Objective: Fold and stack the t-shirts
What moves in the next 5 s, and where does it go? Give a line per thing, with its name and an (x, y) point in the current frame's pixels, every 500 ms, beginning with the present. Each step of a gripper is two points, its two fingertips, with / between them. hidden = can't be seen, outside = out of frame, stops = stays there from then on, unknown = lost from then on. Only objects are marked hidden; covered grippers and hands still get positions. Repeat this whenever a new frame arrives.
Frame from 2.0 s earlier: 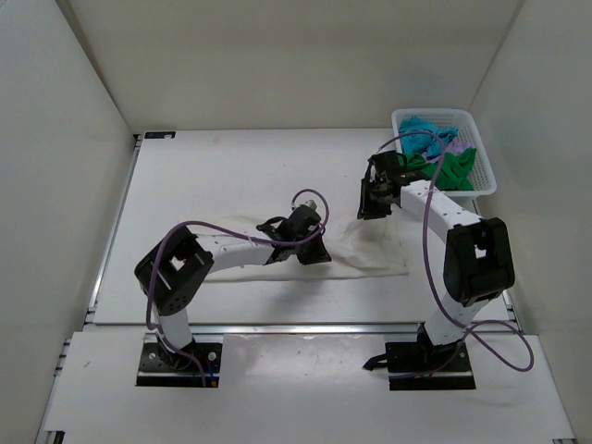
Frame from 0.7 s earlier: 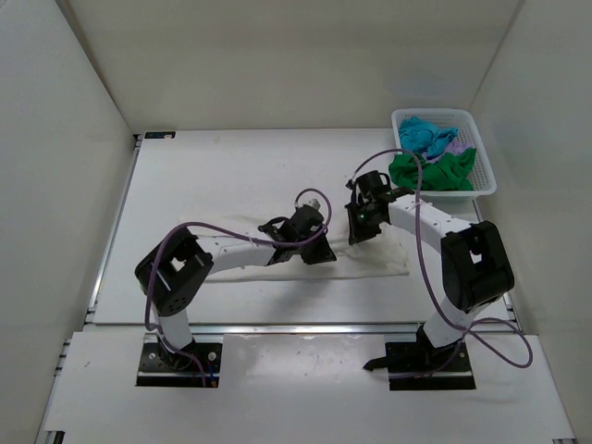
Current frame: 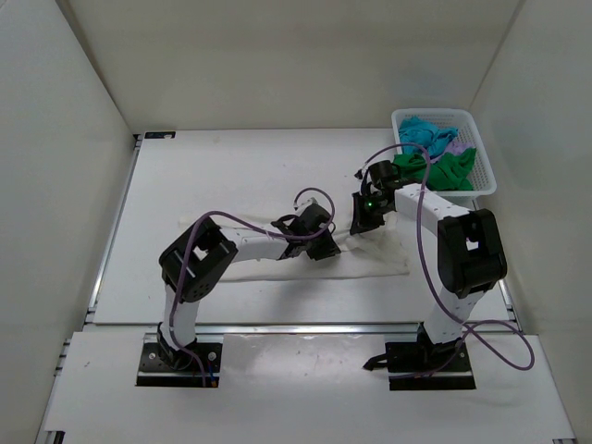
robot's left gripper: (335, 254)/(339, 252) (338, 251)/(342, 249) (342, 248)/(342, 248) (338, 251)/(338, 251) (332, 260)/(332, 260) (320, 270)/(320, 270) (303, 276)/(312, 271) (247, 253)/(256, 246) (202, 248)/(212, 239) (184, 265)/(189, 257) (183, 260)/(186, 255)
robot's right gripper: (352, 232)/(354, 232) (352, 232)/(354, 232) (354, 232)/(356, 232) (353, 229)/(361, 230) (370, 223)/(379, 225) (375, 251)/(384, 253) (384, 229)/(391, 231) (382, 222)/(389, 226) (382, 222)/(387, 225) (383, 223)/(389, 226) (382, 229)/(388, 232)

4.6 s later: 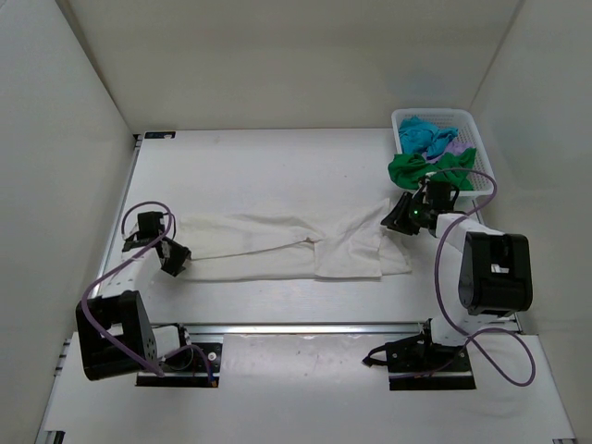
white t-shirt: (295, 246) (295, 246) (295, 246) (292, 246) (290, 246) (289, 246) (288, 246) (288, 246) (288, 246) (288, 246) (283, 239)
robot's left gripper: (183, 266)/(188, 259) (184, 258)/(185, 255) (175, 243)/(175, 243) (169, 246)/(169, 246) (169, 248)/(169, 248) (169, 248)/(169, 248) (166, 245)/(167, 244) (160, 218)/(170, 205) (166, 229)/(174, 217) (176, 217)/(176, 217) (169, 199)/(169, 199)
robot's right gripper: (383, 222)/(389, 225) (382, 231)/(388, 234) (385, 238)/(391, 241) (389, 237)/(396, 240) (377, 224)/(384, 227) (378, 221)/(380, 222) (387, 228)/(393, 231) (379, 216)/(384, 219) (373, 217)/(379, 220) (374, 214)/(379, 217) (382, 218)/(384, 219)

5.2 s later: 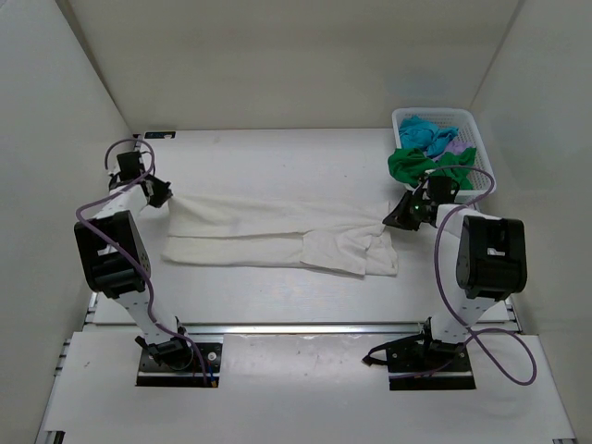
white t-shirt: (280, 235) (280, 236) (280, 236) (276, 235) (263, 210) (261, 205) (261, 205) (264, 206) (289, 225) (299, 233) (299, 233)
robot's left gripper: (169, 194)/(169, 194) (167, 203)/(174, 190) (206, 210)/(214, 200) (182, 246)/(189, 234) (215, 213)/(227, 203) (260, 158)/(260, 158) (217, 180)/(228, 175) (218, 205)/(228, 202) (238, 210)/(253, 205) (268, 190)/(286, 187) (292, 177)/(299, 176)
robot's right gripper: (385, 221)/(387, 222) (385, 221)/(390, 223) (374, 211)/(376, 212) (340, 247)/(342, 247) (311, 163)/(318, 164) (313, 216)/(315, 217) (230, 251)/(242, 252) (233, 245)/(235, 245) (312, 267)/(314, 268) (328, 280)/(335, 281) (321, 272)/(328, 273)

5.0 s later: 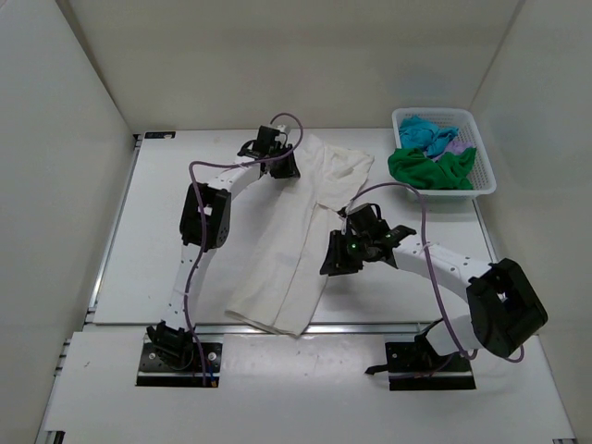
white t-shirt: (299, 233) (292, 227) (291, 227) (291, 227) (291, 227) (291, 227) (294, 228) (298, 223) (301, 209) (303, 201) (305, 198)
robot's left gripper: (295, 177)/(299, 176) (272, 170)/(279, 167) (231, 221)/(244, 215) (223, 290)/(241, 284) (233, 303)/(241, 299) (231, 307)/(245, 302) (241, 312)/(241, 312) (250, 286)/(250, 286) (260, 227)/(260, 227) (269, 206)/(269, 206) (258, 200)/(266, 197)
robot's right gripper: (322, 272)/(329, 273) (330, 270)/(339, 272) (316, 300)/(326, 301) (304, 315)/(316, 316) (299, 313)/(311, 316) (302, 317)/(311, 320) (312, 314)/(314, 314) (331, 294)/(333, 295) (336, 225)/(338, 226) (341, 209)/(343, 210) (337, 196)/(342, 199)

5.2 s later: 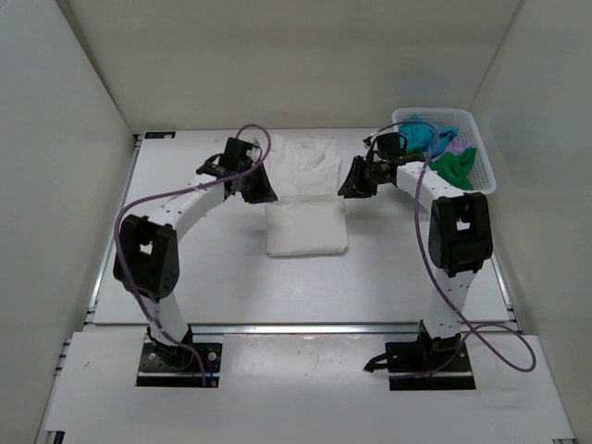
white t-shirt: (305, 197) (305, 197) (304, 197) (304, 197) (304, 197) (304, 197) (303, 211) (304, 223) (307, 205) (307, 199) (307, 198)
robot's left gripper: (275, 200)/(277, 199) (276, 252)/(277, 252) (265, 256)/(271, 254) (271, 249)/(275, 246) (258, 253)/(268, 247) (268, 255)/(270, 253) (264, 264)/(264, 264) (251, 257)/(251, 257) (262, 179)/(262, 179) (248, 171)/(256, 167) (299, 217)/(303, 215)
robot's right gripper: (338, 194)/(343, 196) (326, 241)/(328, 241) (336, 254)/(338, 255) (335, 245)/(337, 246) (342, 242)/(347, 245) (339, 247)/(346, 251) (339, 261)/(340, 262) (340, 256)/(342, 256) (338, 168)/(340, 169) (333, 152)/(340, 156) (330, 156)/(331, 157)

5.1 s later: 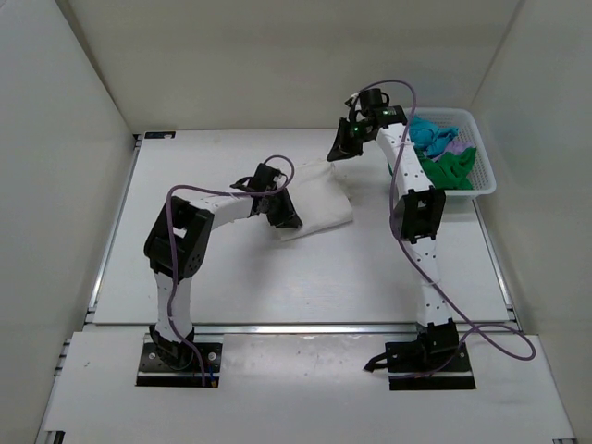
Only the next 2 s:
robot's left gripper: (297, 225)/(300, 223) (288, 216)/(293, 213) (275, 217)/(275, 217) (251, 246)/(274, 240) (242, 250)/(265, 243)
robot's right gripper: (329, 159)/(330, 160) (362, 173)/(365, 174) (327, 219)/(328, 220) (317, 208)/(321, 212) (314, 225)/(337, 224)

